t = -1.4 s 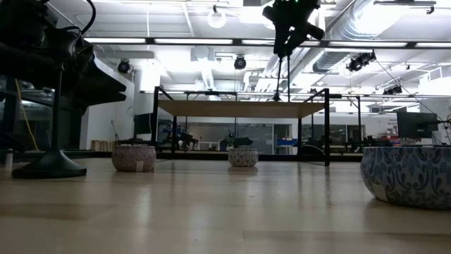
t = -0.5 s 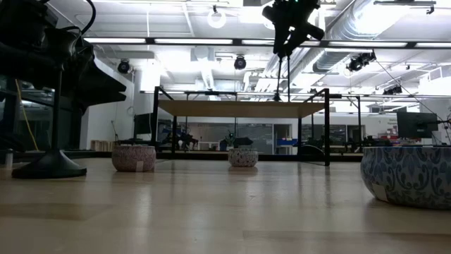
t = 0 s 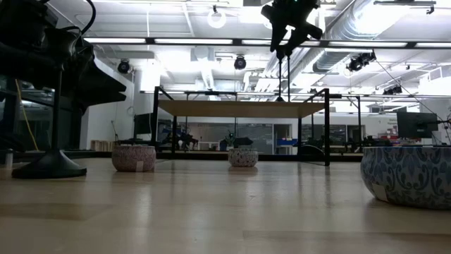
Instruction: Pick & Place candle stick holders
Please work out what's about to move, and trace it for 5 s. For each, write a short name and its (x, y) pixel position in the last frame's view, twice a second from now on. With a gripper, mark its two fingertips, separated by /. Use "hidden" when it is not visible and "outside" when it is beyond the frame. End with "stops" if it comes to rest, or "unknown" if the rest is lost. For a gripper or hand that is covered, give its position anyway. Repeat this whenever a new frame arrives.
robot's left gripper: (123, 100)/(123, 92) (123, 100)/(123, 92) (123, 99)/(123, 92) (123, 99)/(123, 92) (123, 100)/(123, 92) (120, 96)/(116, 86) (108, 85)/(98, 76) (94, 81)/(81, 71) (95, 96)/(87, 86) (83, 89)/(71, 76) (71, 86)/(55, 72)
robot's right gripper: (272, 53)/(283, 56) (272, 51)/(283, 55) (286, 36)/(297, 40) (312, 27)/(322, 30) (317, 53)/(325, 57) (318, 52)/(324, 58) (319, 46)/(323, 53) (319, 46)/(323, 52) (320, 47)/(324, 53) (322, 48)/(325, 54) (323, 50)/(326, 55)

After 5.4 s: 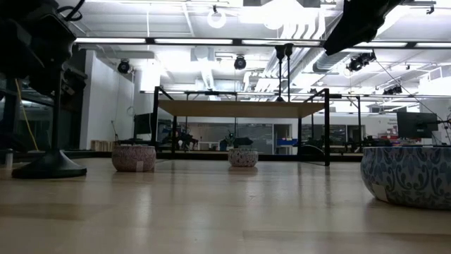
robot's left gripper: (56, 80)/(34, 65) (65, 83)/(45, 71) (66, 81)/(47, 67) (60, 78)/(38, 64) (68, 62)/(46, 49) (77, 67)/(50, 48) (76, 80)/(34, 54) (82, 69)/(40, 43) (81, 72)/(35, 44) (84, 58)/(35, 29) (88, 60)/(40, 33)

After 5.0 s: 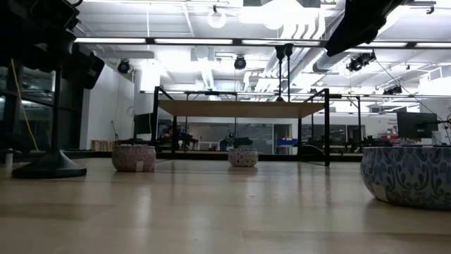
tall black candlestick holder: (54, 105) (54, 105) (56, 104) (52, 102) (105, 78) (123, 66) (146, 52) (185, 42) (216, 39) (221, 39) (225, 38)
robot's left gripper: (88, 60)/(40, 33) (86, 59)/(43, 35) (76, 54)/(53, 41) (79, 47)/(59, 35) (109, 32)/(96, 23) (117, 18)/(106, 9) (140, 13)/(133, 5) outside outside stops
robot's right gripper: (325, 50)/(327, 56) (325, 50)/(327, 56) (325, 50)/(327, 56) (325, 50)/(327, 56) (308, 48)/(310, 55) (235, 33)/(238, 45) (205, 26)/(209, 40) (198, 4)/(202, 18) outside/(201, 13) (200, 5)/(201, 11) (206, 4)/(207, 7)

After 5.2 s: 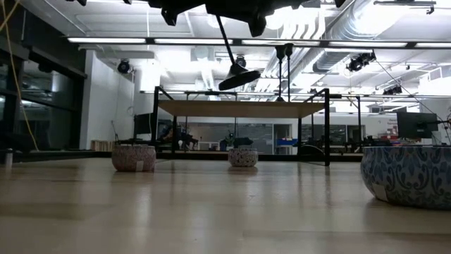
tall black candlestick holder: (227, 37) (239, 37) (251, 37) (279, 35) (295, 42) (286, 42) (269, 41) (270, 43) (289, 52) (299, 62) (299, 67)
robot's left gripper: outside outside outside (160, 1)/outside (155, 12)/outside (152, 18)/(146, 2) (149, 22)/(142, 6) (144, 34)/(137, 18) (133, 32)/(128, 17) (131, 40)/(126, 25) (131, 40)/(126, 25)
robot's right gripper: (206, 4)/(207, 6) (209, 8)/(209, 10) (231, 17)/(232, 19) (264, 17)/(266, 18) (281, 32)/(282, 32) (272, 27)/(273, 27) (253, 23)/(256, 24) (260, 31)/(261, 32) (285, 37)/(287, 37) (291, 54)/(293, 55) (290, 59)/(292, 60)

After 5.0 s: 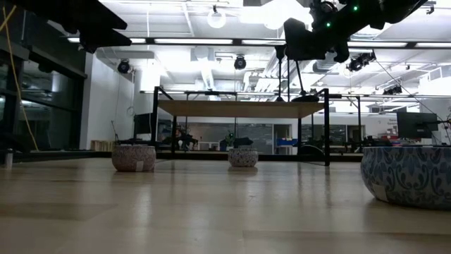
robot's left gripper: (131, 40)/(126, 25) (131, 40)/(126, 25) (131, 40)/(126, 25) (131, 40)/(126, 25) (131, 40)/(126, 25) (131, 40)/(126, 25) (131, 41)/(126, 25) (130, 42)/(126, 26) (128, 47)/(123, 31) (124, 62)/(120, 48) (109, 99)/(92, 85)
robot's right gripper: (290, 59)/(292, 60) (287, 59)/(289, 60) (286, 59)/(288, 60) (287, 60)/(289, 61) (287, 65)/(291, 66) (287, 63)/(296, 66) (299, 60)/(309, 65) (302, 68)/(310, 74) (305, 64)/(310, 71) (310, 56)/(313, 64) (313, 52)/(314, 60)

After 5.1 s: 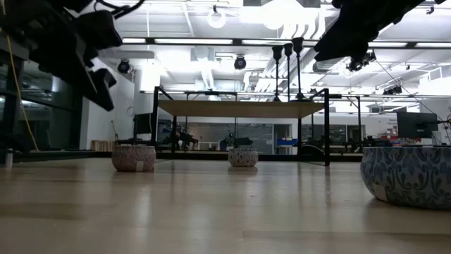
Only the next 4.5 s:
pink patterned ceramic pot: (134, 159) (134, 159) (134, 159) (134, 159) (134, 159) (134, 159) (134, 159) (131, 159) (139, 140) (175, 74)
robot's left gripper: (109, 106)/(90, 94) (121, 131)/(99, 127) (127, 140)/(107, 142) (126, 142)/(110, 144) (127, 150)/(111, 153) (128, 147)/(112, 150) (126, 148)/(115, 149) (123, 148)/(118, 149) (127, 136)/(127, 136) (176, 65)/(176, 65)

